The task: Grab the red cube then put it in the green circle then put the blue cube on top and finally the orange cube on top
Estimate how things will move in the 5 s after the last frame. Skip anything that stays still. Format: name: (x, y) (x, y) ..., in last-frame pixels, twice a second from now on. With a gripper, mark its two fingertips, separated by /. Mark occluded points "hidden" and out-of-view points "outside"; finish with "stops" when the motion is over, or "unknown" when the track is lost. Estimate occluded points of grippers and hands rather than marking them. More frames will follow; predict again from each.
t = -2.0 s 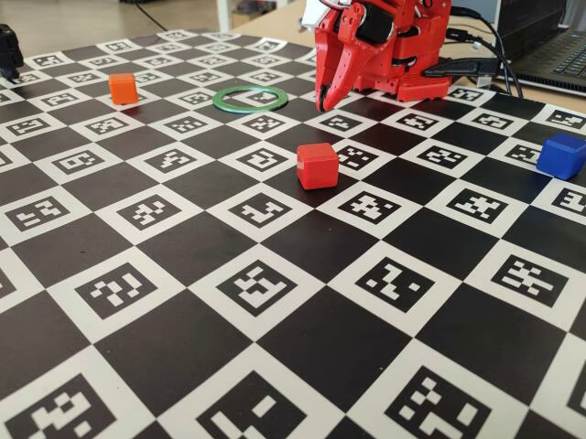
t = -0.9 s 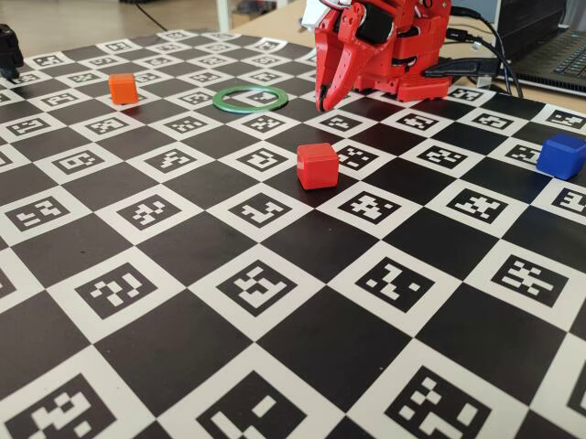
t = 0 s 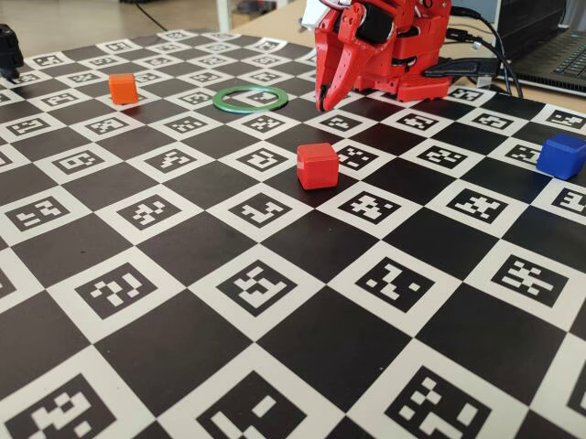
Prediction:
red robot gripper: (327, 110)/(320, 111) (327, 110)/(320, 111) (327, 105)/(320, 106) (328, 94)/(321, 95) (332, 20)/(328, 20) outside outside (360, 24)/(344, 22) (349, 85)/(332, 75) (337, 147)/(321, 127) (328, 196)/(312, 171)

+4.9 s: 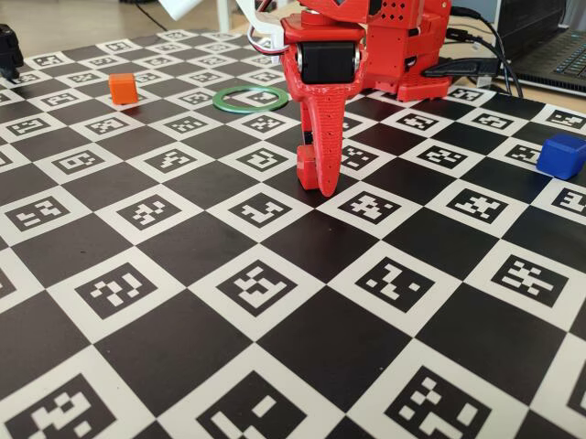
red cube: (317, 166) (317, 166) (316, 162) (312, 147) (289, 74) (257, 11) (257, 13) (257, 48) (253, 67) (253, 82) (254, 86)
red robot gripper: (328, 196)/(311, 169) (329, 198)/(315, 177) (326, 189)/(317, 176) (322, 174)/(313, 161) (295, 97)/(293, 87) (253, 27)/(270, 23) (248, 28)/(271, 23) (247, 63)/(272, 55) (243, 84)/(268, 74) (244, 98)/(269, 88) (245, 104)/(270, 93)

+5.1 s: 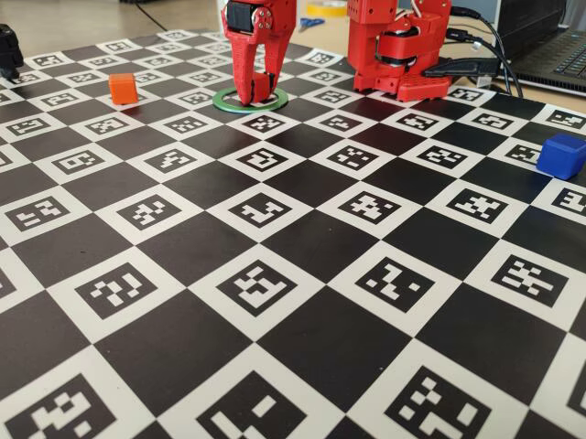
red robot gripper: (245, 104)/(270, 93) (232, 104)/(269, 93) (222, 93)/(268, 82) (215, 60)/(264, 56) outside outside outside outside outside (584, 88)/(490, 71) (584, 121)/(514, 104)

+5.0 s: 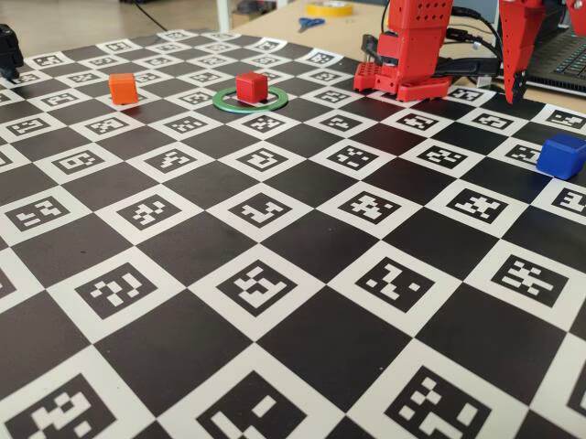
blue cube: (562, 156) (562, 156) (557, 154) (551, 151) (543, 147) (523, 137) (503, 127) (458, 88) (407, 32) hidden (255, 10)
red robot gripper: (584, 121)/(514, 104) (584, 157)/(521, 136) (579, 162)/(522, 141) (572, 167)/(523, 145) (563, 169)/(520, 147) (541, 160)/(502, 138) (520, 150)/(483, 128) (472, 111)/(443, 89) (413, 52)/(398, 35) outside (240, 19)/(264, 5)

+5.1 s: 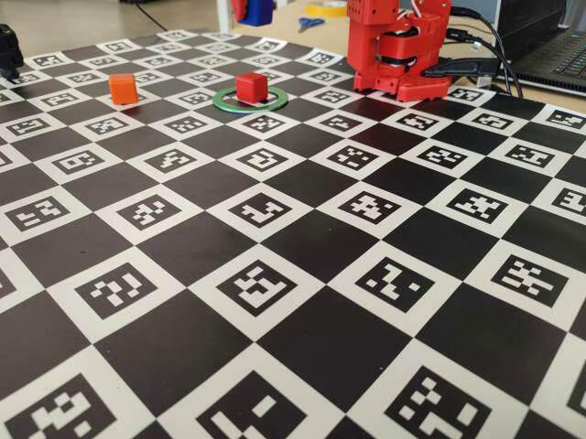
blue cube: (255, 10) (255, 36) (252, 49) (250, 56) (251, 60) stops
red robot gripper: (240, 19)/(264, 5) (240, 46)/(263, 31) (237, 59)/(261, 45) (234, 66)/(259, 51) (236, 69)/(261, 54) (236, 72)/(262, 56) (221, 71)/(263, 58) (221, 64)/(270, 60) (205, 21)/(258, 24) outside (94, 23)/(170, 28)

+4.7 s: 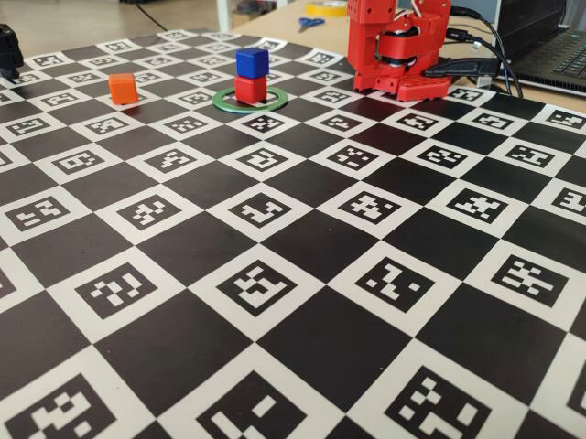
orange cube: (123, 89) (123, 89) (123, 89) (123, 89) (123, 89) (123, 89) (124, 89) (125, 89) (130, 74) (148, 41) (180, 12)
red robot gripper: outside (94, 23)/(170, 28) (88, 51)/(162, 55) (81, 79)/(153, 82) (78, 91)/(149, 93) (82, 95)/(144, 97) (91, 96)/(143, 97) (101, 97)/(144, 97) (111, 84)/(149, 83) (116, 62)/(155, 61) outside

